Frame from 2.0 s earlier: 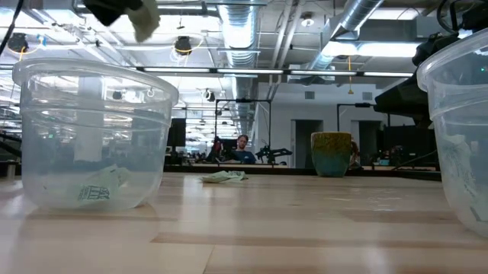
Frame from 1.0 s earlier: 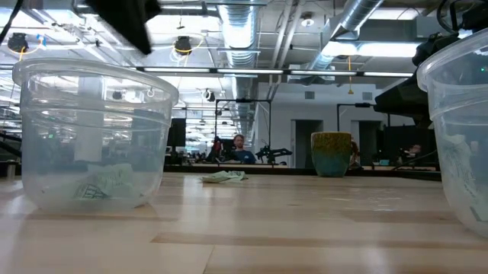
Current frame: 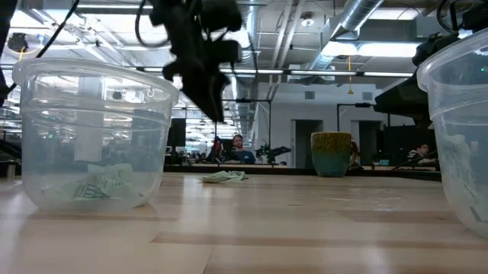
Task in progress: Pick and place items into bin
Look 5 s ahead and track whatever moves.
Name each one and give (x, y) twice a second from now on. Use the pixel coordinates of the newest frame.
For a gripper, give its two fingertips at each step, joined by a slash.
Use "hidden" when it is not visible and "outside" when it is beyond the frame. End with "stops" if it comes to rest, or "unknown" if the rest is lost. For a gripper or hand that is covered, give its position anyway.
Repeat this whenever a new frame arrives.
white printed paper packet: (215, 177) (215, 177) (215, 177) (217, 178) hidden (191, 42) (162, 30) (119, 64) (121, 108) (123, 152) (124, 169)
robot's left gripper: (222, 119)/(217, 120) (212, 154)/(205, 157) (213, 171)/(205, 174) (215, 183)/(209, 186) (203, 165)/(203, 165) (209, 74)/(209, 74) (156, 17)/(156, 17) (119, 63)/(116, 58) (180, 51)/(178, 36) (225, 104)/(228, 103) (215, 141)/(217, 140)

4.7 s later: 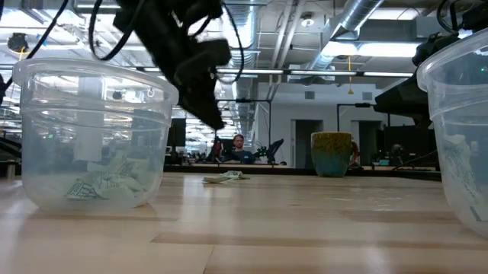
white printed paper packet: (217, 180) (220, 180) (222, 180) hidden hidden (189, 8) hidden hidden (122, 158) stops
robot's left gripper: (220, 126)/(223, 125) (216, 146)/(217, 145) (218, 185)/(220, 186) (230, 176)/(230, 176) (242, 105)/(242, 105) (161, 1)/(161, 1) outside outside outside outside (244, 10)/(248, 12)

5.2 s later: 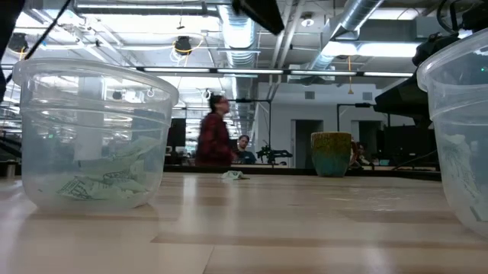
robot's left gripper: (276, 31)/(278, 29) (264, 94)/(266, 93) (253, 126)/(254, 126) (247, 138)/(249, 136) (235, 172)/(237, 172) (232, 182)/(233, 184) (233, 182)/(233, 183) (250, 158)/(250, 158) (268, 92)/(268, 92) outside outside

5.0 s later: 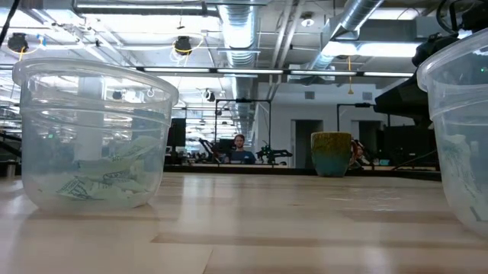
white printed paper packet: hidden hidden (108, 14) (113, 15) (91, 116) (85, 142) stops
robot's left gripper: outside outside (103, 3)/(103, 3) (107, 14)/(107, 14) (120, 19)/(103, 0) outside outside outside outside (141, 26)/(137, 16) (141, 60)/(138, 50)

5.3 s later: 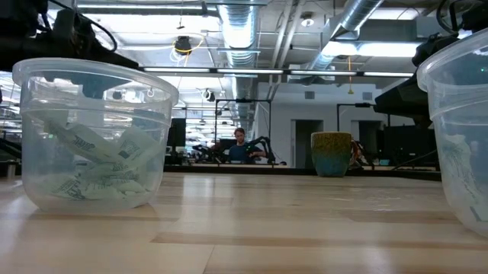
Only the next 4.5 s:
robot's left gripper: (140, 74)/(139, 66) (133, 53)/(130, 43) (134, 71)/(133, 63) stops

